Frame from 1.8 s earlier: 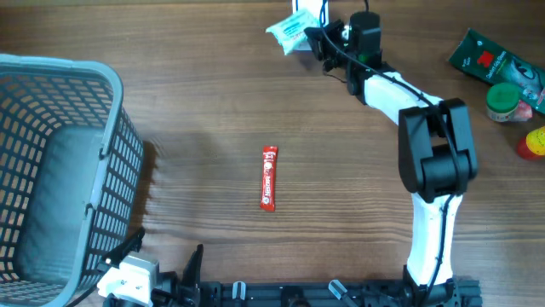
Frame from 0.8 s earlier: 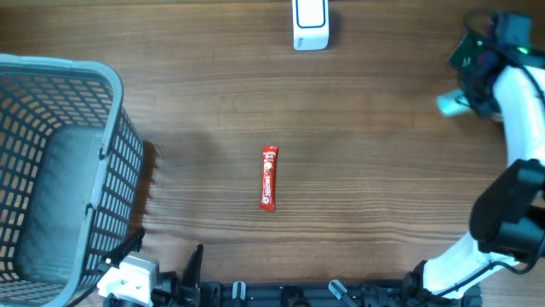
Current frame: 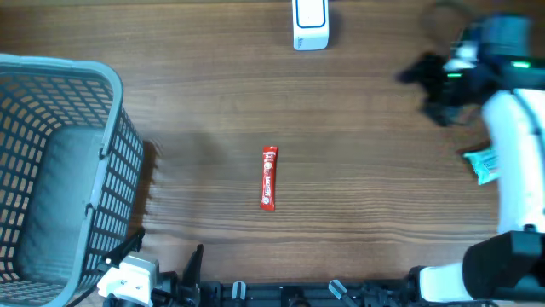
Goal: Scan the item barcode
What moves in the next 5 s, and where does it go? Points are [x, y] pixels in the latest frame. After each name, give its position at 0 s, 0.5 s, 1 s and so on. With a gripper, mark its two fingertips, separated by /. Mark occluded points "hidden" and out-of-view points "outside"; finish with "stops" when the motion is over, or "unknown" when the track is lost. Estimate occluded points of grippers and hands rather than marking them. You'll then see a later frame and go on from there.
red coffee stick sachet: [268, 178] [268, 178] [268, 178] [267, 180] [269, 183] [272, 180] [274, 177] [278, 176] [282, 179] hidden [283, 179]
robot's right gripper: [392, 79]/[416, 106] [268, 144]/[301, 146] [253, 167]/[278, 167] [261, 182]/[278, 181] [257, 200]/[258, 200] [232, 192]/[232, 192] [263, 177]/[291, 158] [269, 179]/[288, 169] [290, 177]/[300, 171] [293, 174]/[293, 173] [278, 173]/[278, 173]

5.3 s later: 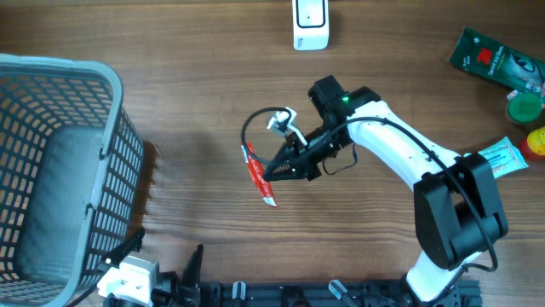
red coffee stick sachet: [258, 174] [252, 167] [278, 113] [313, 32] [323, 37] [435, 87] [478, 109] stops
robot's right gripper: [264, 177]/[264, 177] [259, 172]/[259, 171] [280, 112]/[280, 112] [310, 32]/[310, 32] [324, 39]/[324, 39] [480, 76]/[482, 77] [476, 44]/[518, 67] [491, 77]/[535, 114] [464, 88]/[527, 80] [385, 133]/[440, 94] [392, 159]/[446, 137]

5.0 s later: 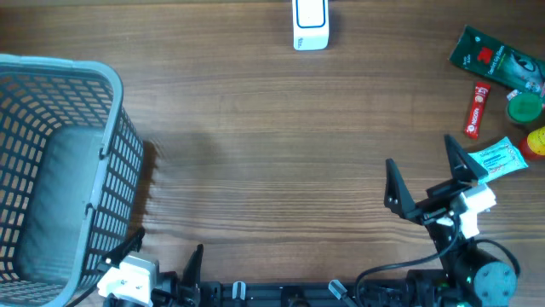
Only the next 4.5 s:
robot's left gripper: [146, 227]/[200, 244] [146, 227]/[200, 244] [146, 227]/[200, 244] [146, 227]/[200, 244] [146, 227]/[200, 244] [148, 167]/[200, 181] [146, 162]/[192, 164] [137, 165]/[181, 161] stops
robot's right gripper: [392, 159]/[446, 137] [393, 155]/[443, 145] [389, 158]/[433, 155] stops

